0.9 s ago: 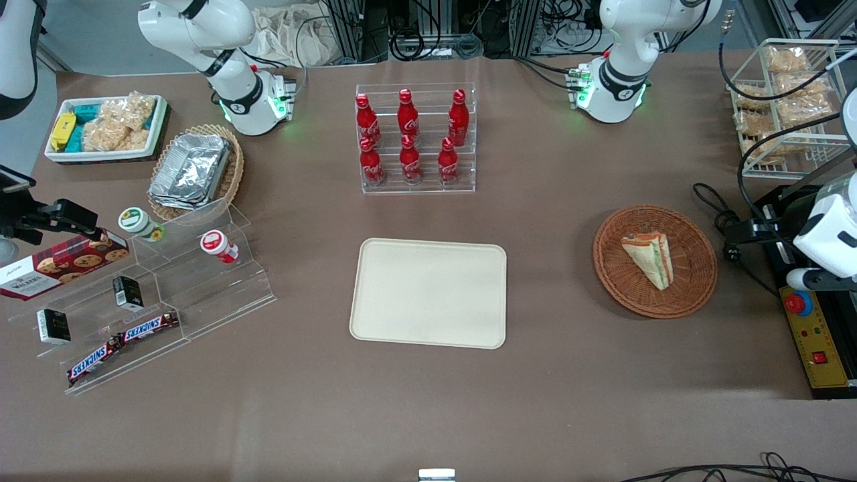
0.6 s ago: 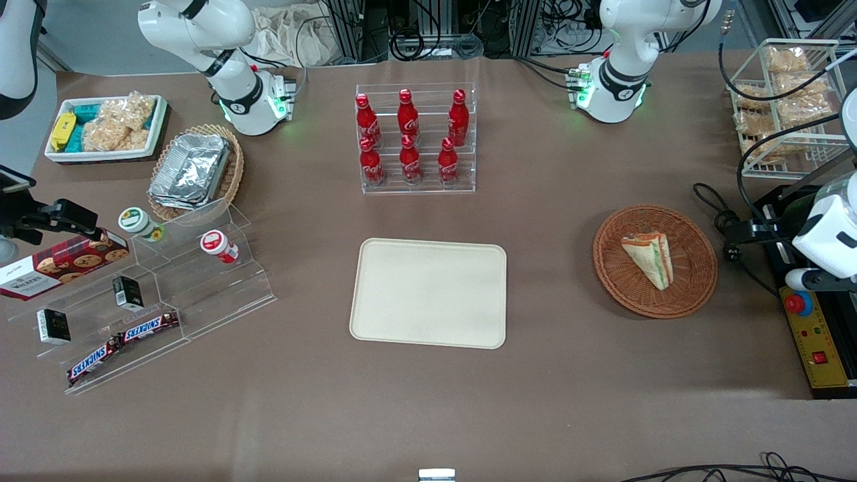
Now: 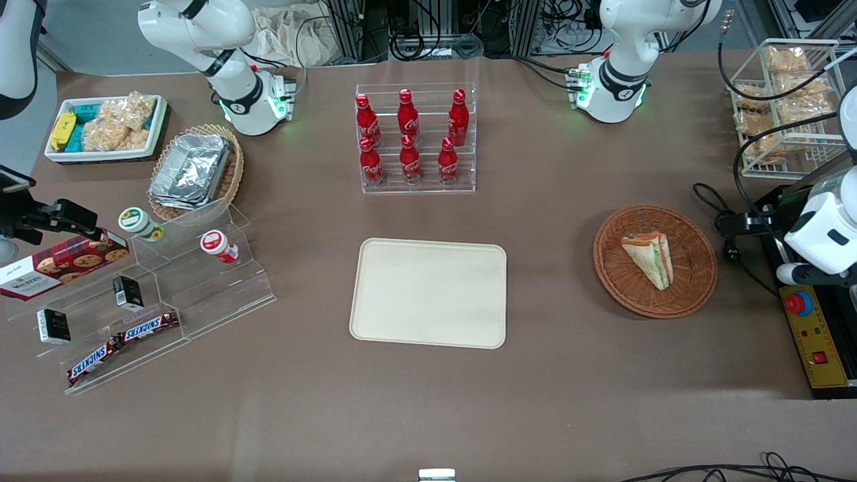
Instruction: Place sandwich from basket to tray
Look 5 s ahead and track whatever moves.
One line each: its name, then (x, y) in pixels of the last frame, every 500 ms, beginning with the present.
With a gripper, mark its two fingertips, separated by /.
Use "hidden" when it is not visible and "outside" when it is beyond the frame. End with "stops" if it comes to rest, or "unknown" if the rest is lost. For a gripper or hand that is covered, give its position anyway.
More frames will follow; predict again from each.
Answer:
triangular sandwich: (649, 257) (649, 257) (649, 257) (649, 257) (649, 257) (649, 257) (659, 247) (658, 242) (603, 254) (520, 272) (489, 287)
gripper: (722, 236)/(775, 234) (707, 225)/(756, 223) (684, 239)/(724, 227) (664, 270)/(690, 245) (652, 271)/(675, 248) (647, 268)/(659, 256) (654, 253)/(661, 246) (671, 244)/(678, 240) (592, 245)/(599, 243) (508, 264)/(514, 264) (485, 284)/(491, 284)

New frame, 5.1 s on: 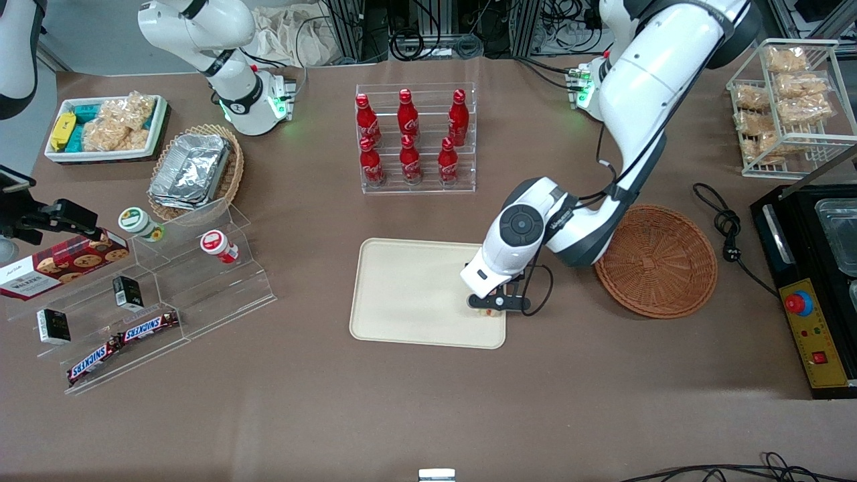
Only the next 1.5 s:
gripper: (484, 286)/(490, 286) (475, 290)/(491, 291) (477, 287)/(515, 284) (548, 251)/(595, 249)

